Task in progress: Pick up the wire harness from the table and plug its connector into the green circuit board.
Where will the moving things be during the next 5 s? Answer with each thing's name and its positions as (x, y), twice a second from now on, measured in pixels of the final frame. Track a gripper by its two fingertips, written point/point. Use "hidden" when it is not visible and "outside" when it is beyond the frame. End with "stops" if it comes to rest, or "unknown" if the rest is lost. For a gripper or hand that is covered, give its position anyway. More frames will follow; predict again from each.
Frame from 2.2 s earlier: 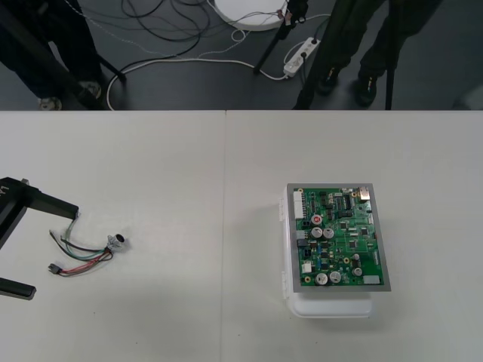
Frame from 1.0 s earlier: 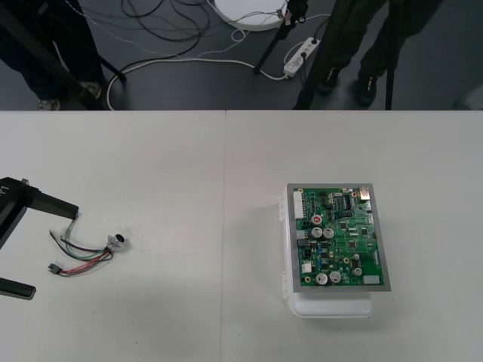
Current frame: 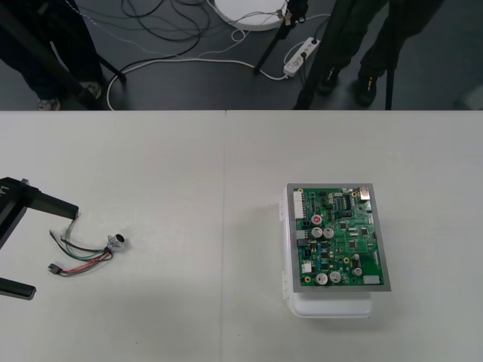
left gripper: (77, 213)/(35, 293) (77, 213)/(35, 293) (77, 216)/(38, 293) (76, 216)/(43, 287) (74, 214)/(44, 279) (73, 219)/(38, 272) (89, 224)/(56, 253) (104, 228)/(74, 233) (102, 242)/(70, 228) (94, 241)/(66, 219) (90, 242)/(70, 212)
right gripper: outside outside (475, 203)/(481, 287) (472, 209)/(481, 293) (468, 216)/(481, 300) (465, 210)/(477, 295) (454, 209)/(463, 291) (444, 208)/(450, 286) (432, 210)/(443, 285) (421, 210)/(431, 285) (416, 214)/(424, 286)

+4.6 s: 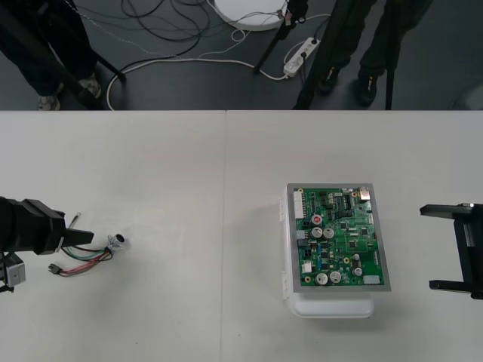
multicolored wire harness: (88, 249) (88, 249) (88, 249) (88, 249) (88, 249) (88, 249) (88, 249) (91, 250) (91, 249) (83, 247) (73, 259)
left gripper: (93, 238)/(64, 217) (90, 243)/(72, 210) (102, 265)/(93, 230) (108, 264)/(100, 230) (115, 263)/(107, 230) (121, 264)/(112, 232) (123, 260)/(116, 236) (123, 253)/(119, 240) (123, 249)/(119, 237) (113, 237)/(109, 228) (104, 231)/(100, 228)
right gripper: (420, 210)/(429, 284) (414, 215)/(423, 287) (417, 207)/(423, 277) (419, 206)/(425, 276) (420, 206)/(426, 276) (419, 207)/(428, 278) stops

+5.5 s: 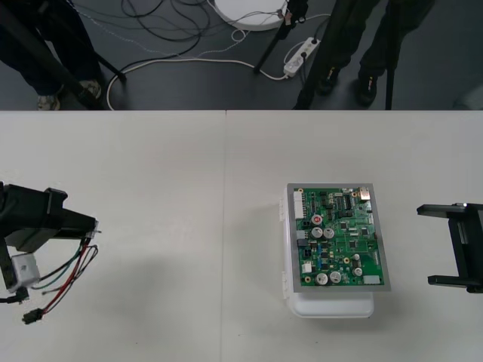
multicolored wire harness: (63, 271) (86, 263) (128, 264) (166, 258) (201, 223) (235, 194) (263, 172) (278, 155) (282, 153) (286, 152) (289, 151)
left gripper: (96, 225)/(91, 228) (111, 204)/(106, 218) (137, 205)/(132, 222) (158, 199)/(157, 217) (183, 171)/(184, 188) (205, 152)/(208, 166) (225, 143)/(229, 154) (240, 136)/(245, 144) (244, 136)/(250, 144) (248, 136)/(253, 143) (251, 135)/(256, 143)
right gripper: (417, 210)/(428, 280) (417, 210)/(428, 280) (417, 210)/(428, 280) (417, 210)/(428, 280) (417, 210)/(428, 280) (416, 210)/(429, 280) (416, 210)/(429, 280) (414, 207)/(431, 276) (408, 191)/(424, 256) (398, 167)/(402, 220) (388, 142)/(380, 184)

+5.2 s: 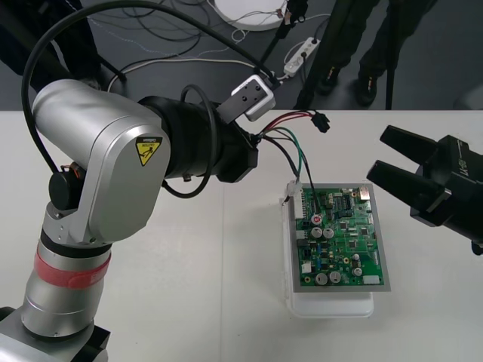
right gripper: (384, 133)/(371, 170) (376, 114)/(343, 135) (381, 124)/(337, 134) (371, 134)/(325, 132) (362, 133)/(316, 120) (349, 141)/(303, 127) (351, 119)/(301, 105) (352, 110)/(300, 95) (345, 112)/(299, 99) (335, 115)/(297, 105) (323, 116)/(301, 110)

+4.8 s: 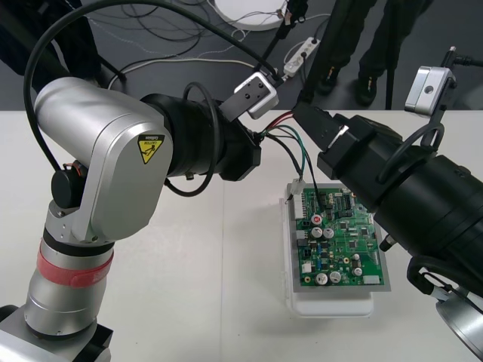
multicolored wire harness: (293, 149) (293, 149) (291, 149) (294, 150) (297, 152) (322, 157) (338, 163) (356, 183) (365, 195) (360, 190) (353, 185)
left gripper: (254, 134)/(260, 141) (254, 134)/(260, 141) (254, 134)/(260, 141) (248, 127)/(266, 154) (241, 121)/(272, 166) (239, 126)/(271, 176) (239, 134)/(264, 184) (248, 135)/(260, 200) (265, 127)/(266, 206) (283, 112)/(280, 194) (288, 102)/(285, 183)
right gripper: (328, 117)/(295, 109) (315, 114)/(311, 110) (316, 112)/(312, 108) (323, 111)/(319, 109) (330, 109)/(325, 110) (356, 116)/(348, 121) (382, 130)/(374, 140) (411, 152)/(404, 165) (429, 165)/(424, 179) (425, 159)/(420, 175) (413, 154)/(409, 170)

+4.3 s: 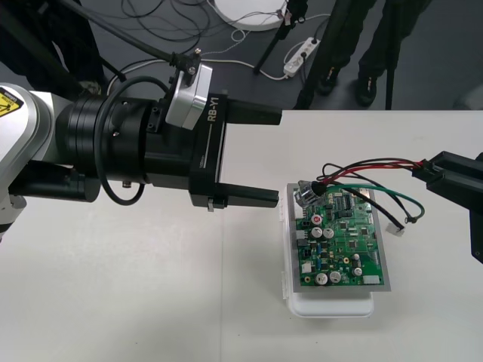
multicolored wire harness: (362, 192) (356, 187) (350, 182) (335, 175) (315, 167) (295, 159) (283, 155) stops
left gripper: (281, 116)/(278, 198) (286, 106)/(283, 187) (291, 95)/(288, 176) (293, 91)/(290, 171) (292, 90)/(289, 169) (292, 89)/(289, 167) (291, 88)/(289, 166) (292, 88)/(290, 166) (294, 88)/(291, 164) (295, 91)/(293, 159) (297, 111)/(296, 133)
right gripper: (430, 161)/(425, 176) (418, 156)/(413, 172) (406, 151)/(402, 168) (386, 144)/(382, 160) (360, 135)/(356, 151) (335, 126)/(330, 142) (320, 122)/(314, 139) (316, 120)/(310, 137) stops

